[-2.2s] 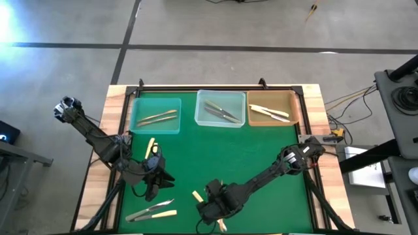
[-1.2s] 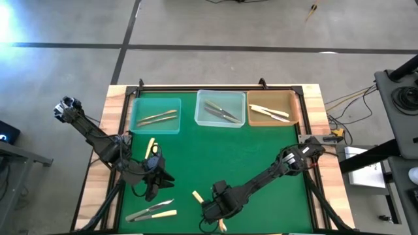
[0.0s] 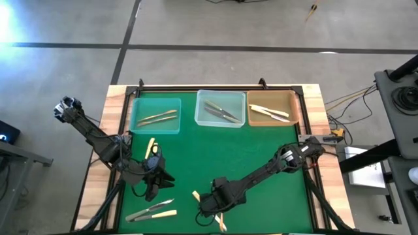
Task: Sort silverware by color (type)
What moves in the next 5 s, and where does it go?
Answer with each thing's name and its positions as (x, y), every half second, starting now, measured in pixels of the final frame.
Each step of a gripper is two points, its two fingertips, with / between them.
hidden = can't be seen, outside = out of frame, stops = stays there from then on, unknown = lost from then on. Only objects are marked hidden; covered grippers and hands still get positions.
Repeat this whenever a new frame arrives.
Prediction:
copper knife: (222, 206) (222, 206) (219, 208) (217, 200) (216, 191) (214, 186) (212, 179) (209, 172) (201, 168) (190, 165) (188, 163)
robot's left gripper: (174, 181)/(174, 186) (174, 181)/(174, 186) (174, 181)/(174, 186) (174, 181)/(174, 186) (174, 181)/(174, 186) (174, 181)/(174, 186) (174, 181)/(174, 186) (174, 181)/(174, 186) (174, 182)/(174, 186) (174, 183)/(174, 188) (185, 173)/(186, 177)
robot's right gripper: (216, 201)/(225, 200) (218, 200)/(228, 199) (220, 200)/(220, 200) (216, 197)/(216, 197) (212, 187)/(213, 187) (212, 180)/(212, 180) (211, 176)/(212, 176) (209, 168)/(209, 168) (195, 161)/(195, 161) (188, 164)/(188, 163) (186, 159)/(187, 159)

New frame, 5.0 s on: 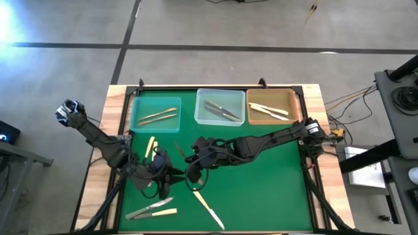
copper knife: (188, 163) (190, 159) (191, 159) (191, 159) (191, 158) (190, 159) (186, 161) (185, 162) (184, 165) (179, 157) (153, 122)
robot's left gripper: (185, 173)/(186, 177) (182, 168)/(183, 172) (186, 179)/(187, 182) (186, 180)/(188, 183) (187, 177)/(187, 180) (178, 162)/(178, 163) (176, 155)/(177, 157) (175, 148)/(178, 154) (178, 146)/(181, 151) (179, 147)/(179, 148) (148, 110)/(149, 110)

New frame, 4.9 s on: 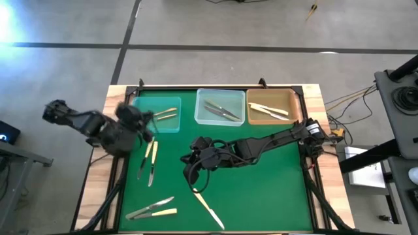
copper knife: (153, 123) (149, 114) (154, 113) (156, 113) stops
cream-handled knife: (208, 209) (208, 209) (208, 209) (208, 209) (208, 209) (208, 209) (208, 209) (208, 209) (209, 208) (215, 202) (227, 184)
robot's left gripper: (153, 113)/(154, 113) (154, 109)/(155, 110) (152, 102)/(153, 104) (154, 114)/(155, 116) (156, 127)/(156, 129) (156, 136)/(155, 138) (157, 138)/(156, 139) (160, 138)/(159, 140) (157, 138)/(155, 140) stops
robot's right gripper: (181, 158)/(182, 158) (182, 156)/(182, 155) (187, 155)/(187, 155) (194, 157)/(195, 157) (202, 176)/(203, 175) (202, 197)/(202, 196) (200, 192)/(203, 188) (200, 198)/(204, 194) (202, 199)/(206, 195) (208, 195)/(209, 194) (217, 180)/(218, 179)

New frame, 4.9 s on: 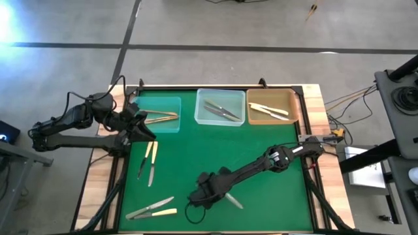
cream-handled knife: (223, 192) (238, 155) (254, 121) (270, 111) (269, 112) stops
cream-handled knife: (153, 164) (153, 164) (153, 164) (153, 164) (153, 164) (153, 164) (153, 164) (153, 164) (154, 163) (156, 161) (161, 155)
robot's left gripper: (156, 138)/(154, 140) (159, 134)/(158, 136) (170, 128)/(169, 130) (186, 117)/(186, 119) (198, 116)/(199, 118) (197, 125)/(198, 126) (165, 152)/(167, 153) (152, 155)/(154, 157) (154, 155)/(156, 156) (157, 154)/(159, 155) (166, 153)/(167, 154)
robot's right gripper: (215, 186)/(216, 185) (220, 150)/(221, 149) (253, 106)/(254, 105) (265, 97)/(266, 95) (263, 97)/(264, 94) (263, 101)/(268, 96) (253, 124)/(258, 119) (248, 130)/(253, 125) stops

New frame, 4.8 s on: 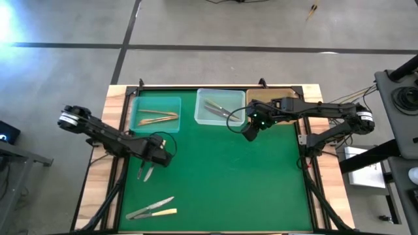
cream-handled knife: (155, 161) (171, 146) (188, 130) (199, 120) (201, 118) (203, 119) hidden hidden (277, 110) stops
robot's left gripper: (157, 154)/(158, 154) (183, 148)/(184, 149) (196, 120)/(196, 121) (199, 112)/(200, 113) (200, 112)/(201, 113) (201, 113)/(202, 114) (188, 114)/(191, 117) (184, 124)/(186, 126) (158, 150)/(160, 152) (148, 153)/(150, 155) (149, 150)/(152, 151)
robot's right gripper: (246, 129)/(251, 124) (243, 129)/(249, 124) (216, 113)/(219, 108) (210, 109)/(212, 104) (199, 106)/(202, 102) (200, 104)/(201, 103) (246, 93)/(247, 92) (263, 97)/(265, 94) (259, 102)/(264, 97) (251, 113)/(255, 108) (249, 116)/(253, 112)

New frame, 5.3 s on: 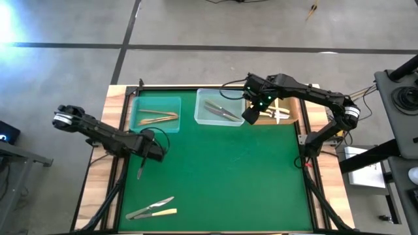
cream-handled knife: (146, 158) (148, 157) (182, 153) (190, 135) (198, 117) (208, 105) (217, 100) (250, 95) (274, 98) (274, 101) (270, 99)
robot's left gripper: (149, 147)/(152, 148) (151, 147)/(153, 147) (188, 143)/(189, 144) (199, 114)/(200, 115) (201, 105)/(202, 106) (213, 95)/(214, 96) (217, 92)/(218, 93) (200, 85)/(201, 87) (186, 79)/(188, 80) (168, 99)/(168, 100) (158, 170)/(159, 171)
robot's right gripper: (249, 117)/(253, 112) (249, 117)/(253, 112) (247, 116)/(251, 112) (217, 108)/(219, 105) (209, 99)/(210, 95) (208, 90)/(212, 86) (211, 88)/(211, 87) (242, 77)/(242, 77) (263, 93)/(263, 93) (269, 104)/(273, 99) (251, 130)/(252, 125)

